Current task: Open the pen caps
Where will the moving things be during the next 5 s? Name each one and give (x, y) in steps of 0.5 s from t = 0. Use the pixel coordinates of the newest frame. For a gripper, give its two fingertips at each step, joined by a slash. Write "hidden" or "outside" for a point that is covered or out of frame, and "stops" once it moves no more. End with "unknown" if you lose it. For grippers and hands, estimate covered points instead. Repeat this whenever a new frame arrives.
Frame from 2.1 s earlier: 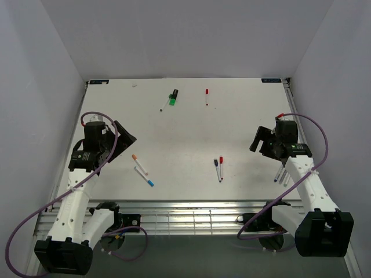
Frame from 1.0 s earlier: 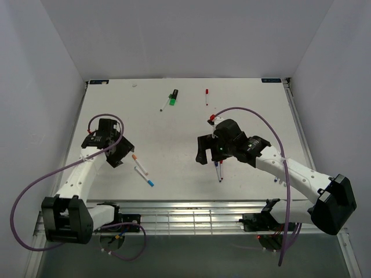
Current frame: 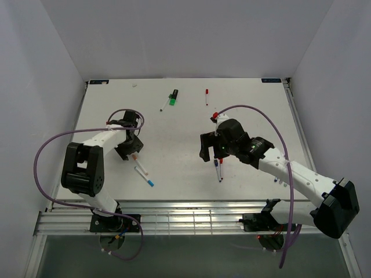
white pen body with orange tip: (141, 166) (141, 166) (144, 164) (157, 155) (168, 152) (169, 153) (169, 151) (168, 152) (168, 152) (168, 152) (170, 148)
orange pen cap: (134, 157) (134, 157) (136, 155) (152, 143) (165, 139) (165, 140) (162, 140) (161, 140) (162, 140) (162, 140) (166, 138)
robot's left gripper: (127, 159)/(137, 152) (128, 161)/(135, 156) (132, 157)/(133, 156) (142, 132)/(143, 132) (167, 140)/(167, 139) (166, 139)/(167, 138) (161, 139)/(162, 138) (161, 139)/(162, 138) (159, 141)/(166, 137) (161, 140)/(164, 138) (166, 139)/(166, 139)
robot's right gripper: (200, 154)/(217, 149) (204, 155)/(221, 150) (205, 155)/(222, 150) (202, 157)/(219, 151) (173, 157)/(185, 150) (165, 154)/(171, 151) (166, 157)/(168, 156) (166, 158)/(167, 158) (166, 158)/(167, 158) (166, 158)/(166, 157) (170, 158)/(171, 157)

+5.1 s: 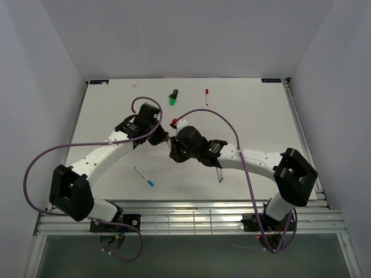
white pen body with orange tip: (170, 148) (177, 147) (179, 151) (185, 144) (188, 142) (184, 140) (184, 140) (185, 140) (184, 141) hidden hidden
orange pen cap: (167, 137) (171, 137) (153, 130) (153, 140) (160, 147) stops
robot's left gripper: (167, 137)/(167, 137) (170, 134)/(170, 134) (155, 120)/(155, 120) (154, 138)/(154, 138) (161, 147)/(161, 147) (162, 146)/(162, 146) (160, 147)/(162, 146) (158, 147)/(163, 145) (150, 152)/(157, 149) (144, 138)/(152, 134) (130, 143)/(139, 137)
robot's right gripper: (171, 156)/(172, 155) (175, 153)/(176, 152) (175, 169)/(175, 169) (185, 148)/(187, 147) (187, 143)/(188, 143) (182, 141)/(187, 139) (179, 140)/(185, 138) (182, 137)/(187, 135) (182, 137)/(187, 135) (185, 142)/(193, 139) (172, 164)/(180, 157)

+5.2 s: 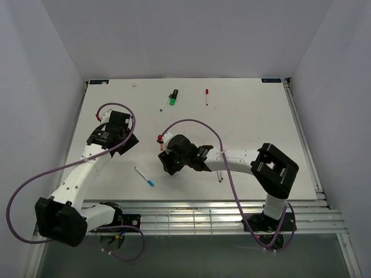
white pen body with light blue end: (143, 175) (143, 175) (143, 175) (144, 174) (161, 168) (178, 150) (180, 142) (177, 141) stops
light blue pen cap: (151, 183) (151, 183) (151, 183) (152, 182) (169, 176) (184, 162) (184, 155) (181, 154) (178, 155) stops
robot's left gripper: (128, 147)/(135, 142) (106, 150)/(111, 145) (99, 154)/(104, 148) (96, 155)/(101, 150) (104, 149)/(111, 142) (140, 140)/(150, 137) (172, 150)/(178, 150) (178, 153)/(183, 154) (181, 154)/(183, 154) stops
robot's right gripper: (165, 169)/(171, 162) (143, 169)/(147, 164) (139, 173)/(144, 169) (140, 172)/(142, 169) (155, 167)/(156, 166) (174, 143)/(175, 143) (177, 137)/(178, 137) (174, 134)/(174, 134) (172, 136)/(172, 136) (172, 137)/(174, 137) (171, 140)/(171, 140)

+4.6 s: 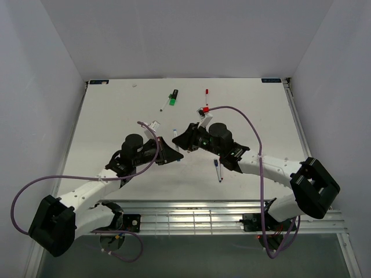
white pen body with light blue end: (177, 144) (177, 142) (186, 143) (192, 140) (200, 118) (197, 132) (196, 137) (195, 138) (194, 139) stops
light blue pen cap: (179, 157) (178, 156) (184, 158) (185, 160) hidden hidden hidden hidden hidden hidden (156, 147)
robot's left gripper: (183, 156)/(183, 156) (181, 155)/(181, 155) (189, 157)/(189, 157) (190, 161)/(190, 161) (189, 159)/(189, 160) (160, 148)/(161, 148) (154, 148)/(155, 148) (155, 147)/(156, 147) (155, 146)/(157, 146) (153, 146)/(158, 145) (149, 141)/(158, 138)
robot's right gripper: (173, 140)/(175, 139) (171, 141)/(171, 141) (185, 140)/(185, 140) (188, 143)/(188, 143) (200, 108)/(200, 108) (195, 128)/(196, 128) (194, 134)/(194, 134) (194, 137)/(195, 137) (192, 139)/(195, 139) (190, 139)/(194, 139) (201, 131)/(208, 130)

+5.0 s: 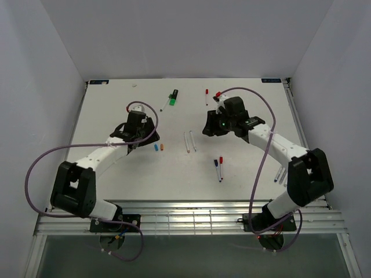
white pen body with red end: (221, 170) (221, 170) (221, 170) (222, 168) (221, 159) (207, 159) (202, 162) (201, 161) (200, 161) (198, 159) (199, 156)
red pen cap: (221, 160) (221, 160) (221, 160) hidden (218, 146) (203, 149) (198, 152) hidden hidden hidden hidden
robot's left gripper: (149, 140)/(158, 137) (157, 139)/(166, 136) (158, 143)/(167, 140) (158, 144)/(167, 142) (167, 145)/(174, 142) (191, 152)/(197, 150) (196, 153)/(203, 150) (199, 151)/(201, 150) (197, 152)/(199, 151) (197, 149)/(199, 149) (198, 145)/(200, 145)
robot's right gripper: (203, 132)/(209, 131) (220, 161)/(226, 161) (220, 167)/(225, 167) (222, 165)/(222, 165) (225, 158)/(225, 158) (202, 157)/(202, 157) (198, 158)/(198, 158) (198, 157)/(198, 157) (196, 159)/(200, 157) (194, 162)/(197, 160) (192, 162)/(194, 161)

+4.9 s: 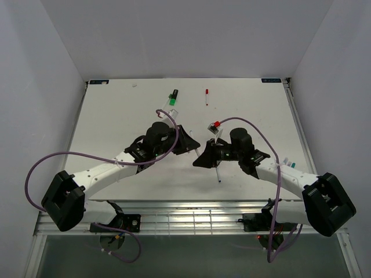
white pen body with red end: (199, 156) (199, 156) hidden (192, 149) (197, 145) (204, 135) (204, 136) (202, 134) (199, 137) stops
robot's left gripper: (198, 145)/(200, 145) (198, 146)/(200, 146) (195, 140)/(197, 139) (186, 139)/(187, 138) (156, 125)/(158, 124) (145, 144)/(147, 143) (150, 150)/(152, 149) (151, 149)/(152, 148) (149, 149)/(155, 146) (145, 153)/(153, 149) (145, 144)/(155, 138)
robot's right gripper: (193, 163)/(194, 162) (193, 156)/(193, 156) (195, 151)/(196, 150) (187, 151)/(187, 151) (190, 160)/(191, 159) (200, 136)/(201, 136) (201, 139)/(202, 139) (198, 134)/(199, 134) (197, 138)/(199, 138) (195, 138)/(199, 138) (210, 144)/(216, 144)

